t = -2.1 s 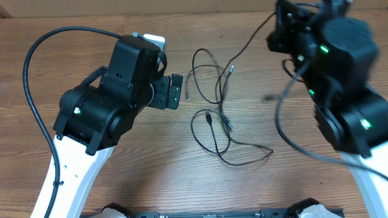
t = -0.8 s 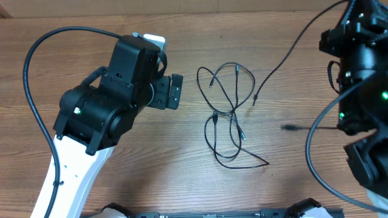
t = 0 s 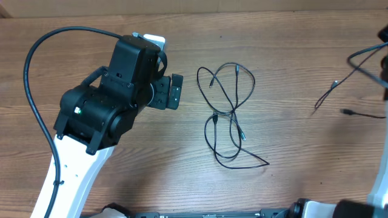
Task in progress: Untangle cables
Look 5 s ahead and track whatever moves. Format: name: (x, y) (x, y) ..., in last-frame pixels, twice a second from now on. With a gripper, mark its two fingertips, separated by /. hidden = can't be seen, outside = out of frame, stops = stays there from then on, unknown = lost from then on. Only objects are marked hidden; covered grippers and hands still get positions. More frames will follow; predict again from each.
thin black cable: (358, 88) (361, 97) (356, 110) stops
black cable with silver plugs: (223, 110) (223, 110) (223, 110) (223, 110) (223, 110) (223, 110) (223, 109) (220, 106) (215, 70) (210, 38) (229, 34)
robot's right gripper: outside outside outside outside (304, 62)/(324, 75) (230, 85)/(249, 78) (207, 96)/(223, 83) (216, 92)/(216, 92) (216, 35)/(216, 35) outside outside

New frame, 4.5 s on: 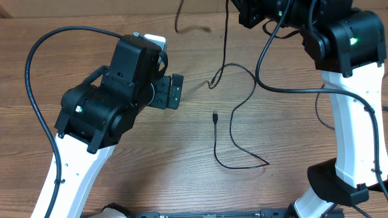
black cable with silver plugs: (210, 38) (229, 34) (262, 32) (328, 43) (335, 42) (350, 64) (354, 72) stops
robot's right gripper: outside outside outside outside outside outside outside (370, 37)/(387, 56) (311, 53)/(329, 69) (276, 64)/(301, 73) (277, 70)/(307, 77)

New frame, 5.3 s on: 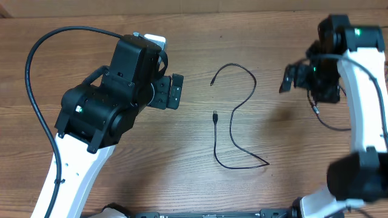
kinked black USB cable: (237, 121) (237, 121) (237, 121) (237, 121) (234, 115) (236, 98) (274, 82) (345, 98) (352, 119) stops
robot's right gripper: (282, 93)/(314, 101) (253, 131)/(280, 141) (253, 159)/(275, 168) (257, 162)/(265, 165) (260, 150)/(260, 150) (266, 105)/(266, 105) (325, 61)/(325, 61) outside outside outside (279, 63)/(302, 78)

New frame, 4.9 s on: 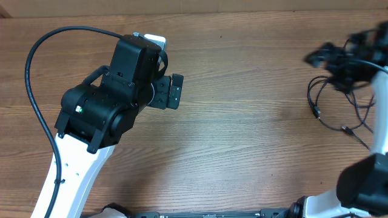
robot's left gripper: (137, 74)/(176, 82) (137, 74)/(176, 82) (137, 74)/(176, 82) (135, 80)/(174, 88) (123, 74)/(165, 78) (113, 97)/(148, 101) (118, 120)/(150, 126) (113, 126)/(145, 129) (111, 126)/(143, 129) (108, 127)/(140, 128) (107, 127)/(140, 128)
robot's right gripper: (299, 61)/(320, 78) (229, 73)/(253, 80) (224, 76)/(248, 82) stops

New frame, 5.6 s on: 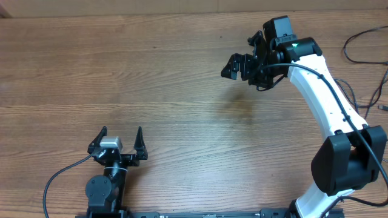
robot's right gripper: (224, 76)/(248, 82) (229, 69)/(255, 73) (245, 54)/(275, 56) (254, 96)/(284, 89) (255, 128)/(284, 118) (265, 128)/(296, 119) (271, 126)/(303, 119) (270, 127)/(303, 118) (280, 122)/(313, 120) stops

